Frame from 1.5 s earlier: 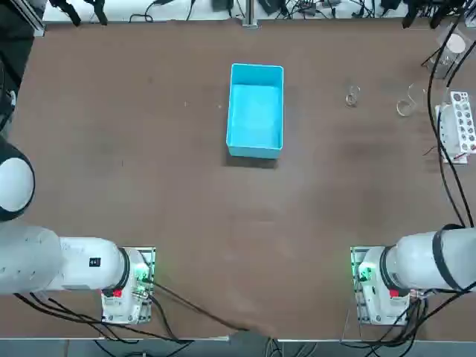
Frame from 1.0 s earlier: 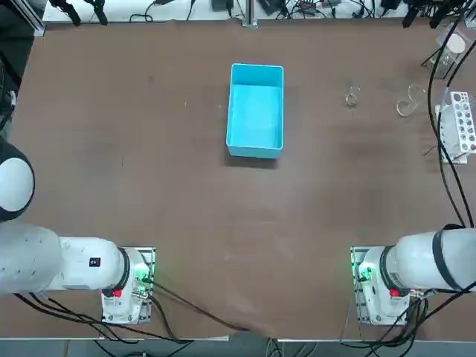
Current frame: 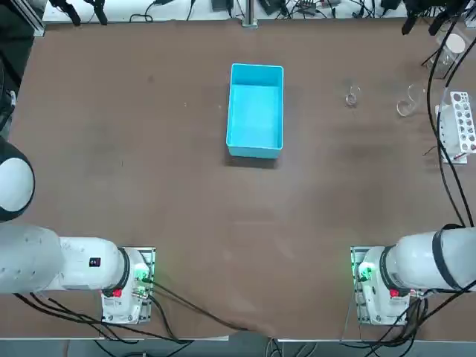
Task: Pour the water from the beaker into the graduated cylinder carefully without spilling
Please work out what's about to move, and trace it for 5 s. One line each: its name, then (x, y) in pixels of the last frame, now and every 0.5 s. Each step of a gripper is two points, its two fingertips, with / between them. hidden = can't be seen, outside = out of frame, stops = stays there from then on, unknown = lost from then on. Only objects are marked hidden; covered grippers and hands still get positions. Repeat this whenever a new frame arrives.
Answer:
right gripper: (404, 33)/(432, 34) (406, 44)/(435, 46) (408, 55)/(439, 59) (391, 67)/(419, 69) (365, 75)/(387, 80) (345, 85)/(365, 91) (338, 91)/(359, 99) (337, 92)/(359, 101) (340, 93)/(361, 102) stops

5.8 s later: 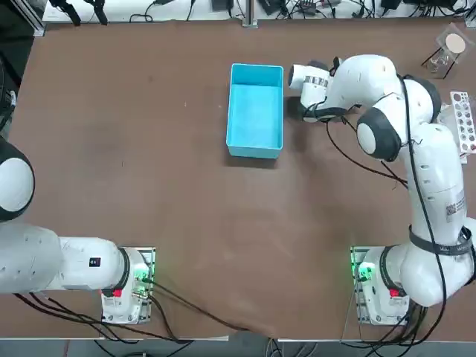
small glass beaker: hidden hidden hidden hidden (403, 74) (405, 72) (411, 78) (416, 82) (419, 85) stops
right gripper: (347, 93)/(358, 101) (348, 90)/(359, 98) (361, 75)/(373, 84) (381, 74)/(392, 85) (401, 73)/(411, 87) (409, 72)/(418, 89) (411, 75)/(420, 91) (412, 78)/(423, 94) (414, 81)/(425, 97) stops

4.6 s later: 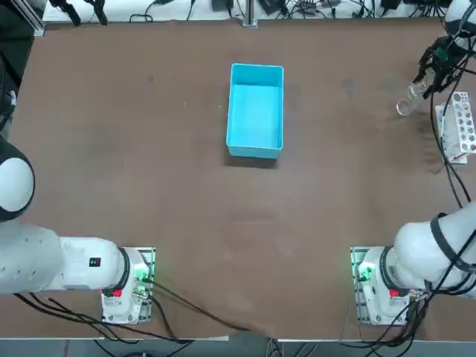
small glass beaker: (420, 87) (420, 87) (419, 85) (415, 77) (402, 72) (392, 70) hidden hidden hidden hidden hidden
right gripper: (414, 82)/(425, 98) (414, 82)/(425, 98) (413, 80)/(422, 97) (411, 73)/(422, 87) (401, 67)/(414, 80) (379, 69)/(391, 80) (359, 78)/(371, 88) (350, 87)/(362, 95) (346, 90)/(358, 98) (345, 91)/(359, 99) (341, 89)/(362, 100)

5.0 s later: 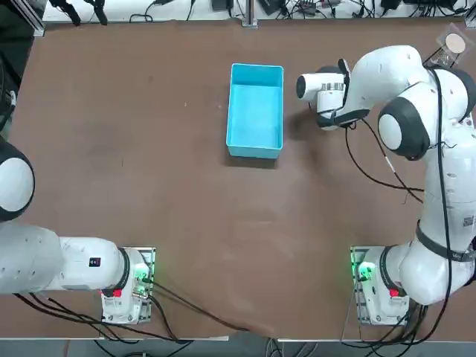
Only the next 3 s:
right gripper: (341, 89)/(362, 100) (338, 80)/(360, 89) (336, 61)/(359, 68) (344, 58)/(367, 65) (351, 54)/(374, 61) (382, 41)/(407, 44) (398, 35)/(424, 36)

